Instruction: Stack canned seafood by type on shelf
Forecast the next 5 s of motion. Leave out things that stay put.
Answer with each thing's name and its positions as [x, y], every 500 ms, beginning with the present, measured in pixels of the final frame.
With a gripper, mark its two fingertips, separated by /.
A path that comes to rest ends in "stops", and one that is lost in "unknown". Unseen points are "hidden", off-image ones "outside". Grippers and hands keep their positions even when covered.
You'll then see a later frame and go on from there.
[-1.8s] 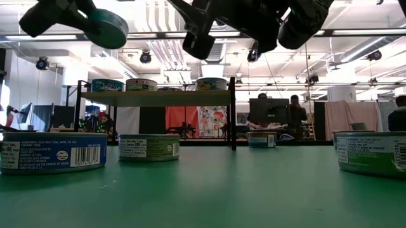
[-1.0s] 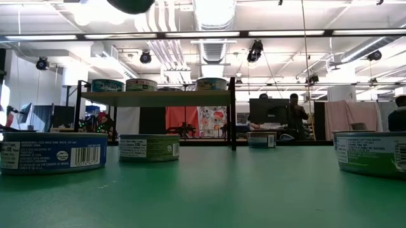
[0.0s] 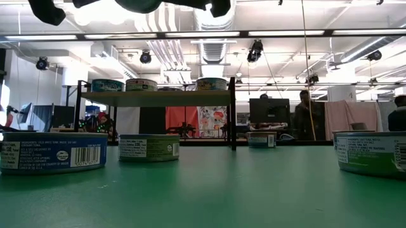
teal seafood can: [138, 0] [138, 0] [143, 3] [154, 13] [152, 20] [138, 28] [123, 44] [119, 59] [123, 66] [124, 66] [126, 62]
robot's left gripper: outside outside outside [114, 2]/[124, 14] outside outside outside outside outside outside outside
robot's right gripper: outside outside outside [167, 15]/[168, 8] [163, 28]/[163, 21] [144, 34]/[145, 26] [130, 52]/[130, 44] [128, 64]/[127, 56] [134, 69]/[133, 61] stops

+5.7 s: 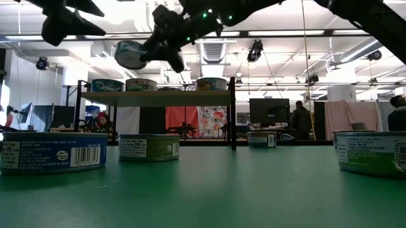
teal seafood can: [131, 54] [129, 44] [123, 38] [122, 37] [121, 35] [117, 35] [113, 45] [110, 61] [105, 63] stops
robot's left gripper: [105, 15]/[106, 32] [109, 21]/[109, 36] [115, 21]/[114, 34] [115, 24]/[115, 32] [118, 28]/[118, 37] [115, 26]/[116, 34] [112, 38]/[113, 45] [108, 54]/[106, 61] [105, 55]/[103, 62] [104, 57]/[102, 65] [104, 56]/[102, 66]
robot's right gripper: [140, 56]/[139, 50] [140, 43]/[139, 39] [135, 37]/[134, 32] [134, 36]/[132, 31] [133, 35]/[131, 30] [138, 42]/[136, 33] [158, 56]/[157, 48] [170, 52]/[168, 47] stops

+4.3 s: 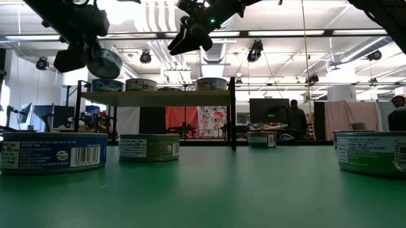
robot's right gripper: [170, 53]/[168, 48] [170, 53]/[168, 49] [169, 51]/[168, 48] [171, 52]/[169, 49] [172, 52]/[170, 50] [172, 53]/[170, 51] [173, 53]/[171, 52] [152, 61]/[154, 59] [132, 62]/[132, 62] [120, 58]/[120, 58] [116, 53]/[116, 53]

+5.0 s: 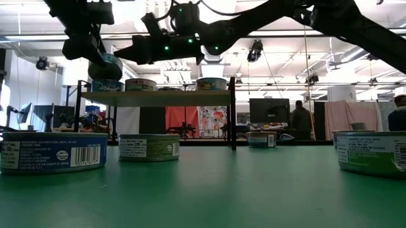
robot's left gripper: [106, 55]/[106, 66] [106, 55]/[106, 66] [107, 55]/[106, 66] [107, 55]/[106, 66] [109, 54]/[108, 65] [109, 53]/[109, 64] [111, 52]/[110, 62] [112, 51]/[109, 49] [98, 66]/[90, 64] [63, 96]/[49, 96] [40, 136]/[40, 136]
robot's right gripper: [116, 53]/[116, 53] [116, 57]/[116, 57] [117, 59]/[117, 59] [113, 52]/[113, 52] [114, 60]/[114, 60] [115, 61]/[115, 61] [144, 44]/[144, 44] [194, 46]/[194, 46] [212, 36]/[212, 36] [215, 39]/[215, 39] [212, 54]/[212, 54]

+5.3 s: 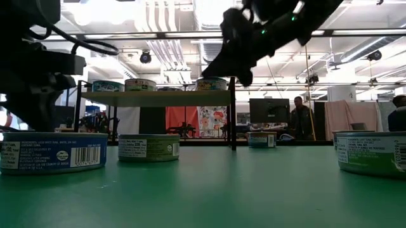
teal seafood can: hidden [87, 146] [87, 146] [94, 146] [97, 146] [97, 146] [97, 145] [95, 140] [96, 142] [98, 144] [95, 138]
robot's left gripper: [48, 140]/[48, 140] [77, 131]/[77, 131] [58, 132]/[58, 132] [63, 139]/[63, 139] [55, 143]/[55, 143] [46, 163]/[46, 163] [63, 147]/[63, 147] [64, 162]/[64, 162] [69, 162]/[69, 162] [75, 159]/[75, 159] [76, 151]/[76, 151]
robot's right gripper: [203, 77]/[203, 77] [173, 90]/[173, 90] [153, 100]/[153, 100] [124, 123]/[129, 127] [118, 123]/[136, 135] [115, 128]/[134, 140] [93, 136]/[111, 150] [84, 116]/[98, 129] [85, 119]/[102, 135] [81, 128]/[105, 149] [92, 118]/[104, 128]

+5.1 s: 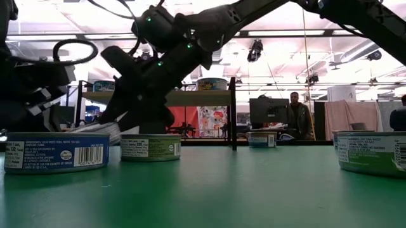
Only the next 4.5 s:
teal seafood can: [94, 137] hidden hidden hidden hidden hidden hidden hidden [58, 127] [60, 126]
robot's left gripper: [74, 149]/[74, 149] [84, 128]/[84, 128] [51, 89]/[51, 89] [47, 124]/[47, 124] [65, 125]/[65, 125] [47, 132]/[47, 132] [47, 137]/[47, 137] [43, 142]/[43, 142] [20, 151]/[20, 151] [39, 142]/[39, 142]
robot's right gripper: [93, 120]/[104, 129] [82, 111]/[86, 114] [100, 120]/[100, 120] [112, 114]/[113, 115] [112, 114]/[112, 114] [109, 118]/[115, 123] [101, 115]/[120, 129] [105, 122]/[124, 136] [95, 108]/[114, 127] [87, 106]/[101, 118]

